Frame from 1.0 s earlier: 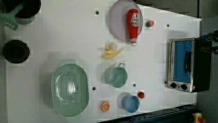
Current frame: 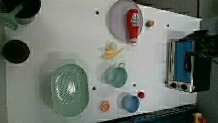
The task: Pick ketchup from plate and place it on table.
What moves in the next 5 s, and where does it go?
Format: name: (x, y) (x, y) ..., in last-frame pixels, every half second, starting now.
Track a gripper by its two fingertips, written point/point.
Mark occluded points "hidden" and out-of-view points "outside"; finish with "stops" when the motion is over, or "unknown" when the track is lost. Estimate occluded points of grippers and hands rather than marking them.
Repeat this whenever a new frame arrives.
red ketchup bottle: (134, 26) (134, 26) (134, 26) (133, 26) (133, 25) (133, 25) (136, 24) (143, 32) (151, 43) (158, 54) (162, 66)
black robot gripper: (180, 40)/(189, 54) (159, 41)/(170, 49) (142, 39)/(153, 44) (134, 32)/(145, 36) (126, 25)/(138, 29) (125, 25)/(137, 28) (128, 23)/(140, 26) (136, 32)/(149, 33) (143, 42)/(156, 44) (150, 53)/(163, 55) (155, 64)/(167, 67)

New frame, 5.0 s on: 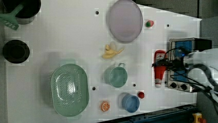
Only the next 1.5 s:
red ketchup bottle: (159, 67) (153, 68) (148, 68) (142, 69)
black robot gripper: (152, 65)/(165, 69) (161, 58)/(173, 65) (170, 51)/(181, 61) (177, 45)/(188, 57)

